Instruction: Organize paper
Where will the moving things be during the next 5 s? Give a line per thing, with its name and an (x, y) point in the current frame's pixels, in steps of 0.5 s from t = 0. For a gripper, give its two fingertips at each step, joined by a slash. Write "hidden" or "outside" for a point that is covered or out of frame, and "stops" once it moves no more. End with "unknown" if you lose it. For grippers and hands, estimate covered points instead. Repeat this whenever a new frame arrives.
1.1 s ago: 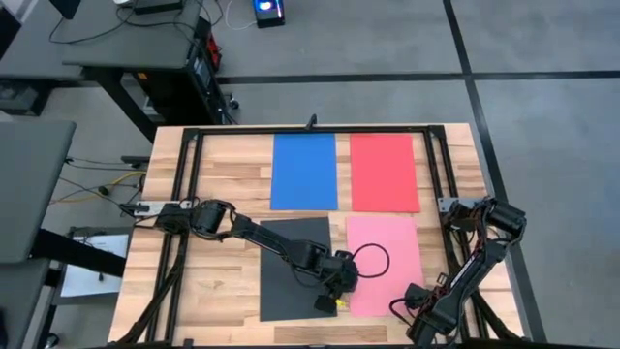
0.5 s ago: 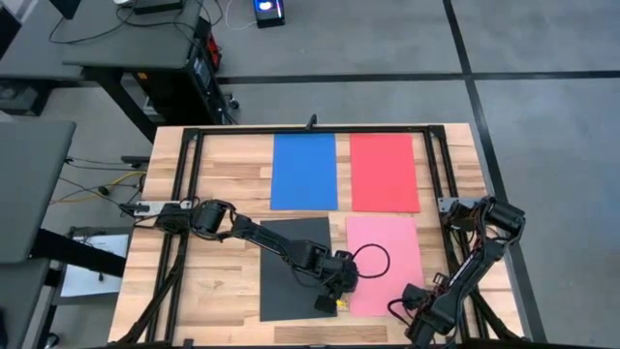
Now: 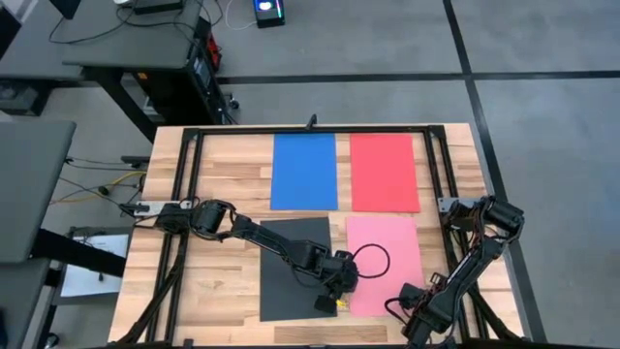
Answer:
robot's left gripper: (347, 290)/(347, 290) (347, 290)/(347, 290) (343, 287)/(343, 287) (338, 284)/(338, 284) (301, 237)/(301, 237) (247, 202)/(247, 202) (223, 192)/(223, 192) (242, 214)/(242, 214) stops
robot's right gripper: (428, 307)/(428, 307) (429, 309)/(429, 309) (439, 312)/(439, 312) (411, 289)/(411, 289) (362, 239)/(362, 239) (333, 208)/(333, 208) (391, 189)/(391, 189) (388, 209)/(388, 209) (385, 202)/(385, 202) stops

